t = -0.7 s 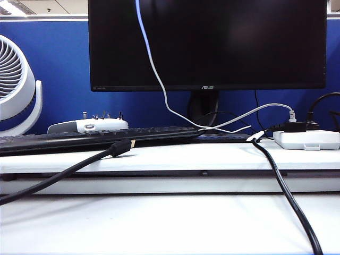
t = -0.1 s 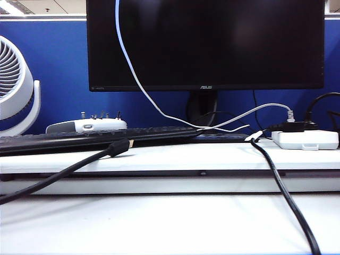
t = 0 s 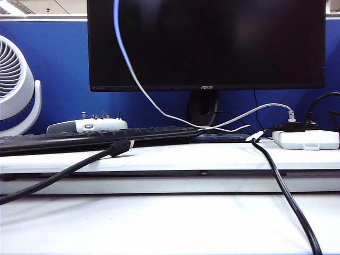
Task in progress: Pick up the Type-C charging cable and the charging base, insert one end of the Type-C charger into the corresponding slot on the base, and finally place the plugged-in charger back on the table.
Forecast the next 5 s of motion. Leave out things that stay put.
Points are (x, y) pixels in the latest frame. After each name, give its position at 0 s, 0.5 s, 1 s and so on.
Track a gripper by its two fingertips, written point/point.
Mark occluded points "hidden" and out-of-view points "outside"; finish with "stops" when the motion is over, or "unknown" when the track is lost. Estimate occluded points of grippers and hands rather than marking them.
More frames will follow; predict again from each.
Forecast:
white charging base: hidden hidden hidden (198, 132) (194, 137) (194, 141) stops
white Type-C cable: (152, 101) (149, 108) (147, 116) (144, 122) (146, 123) stops
robot's left gripper: outside outside (201, 73)/(220, 60) (197, 142)/(218, 138) (183, 138)/(225, 139) (193, 59)/(196, 58) outside outside outside outside (13, 62)/(14, 60)

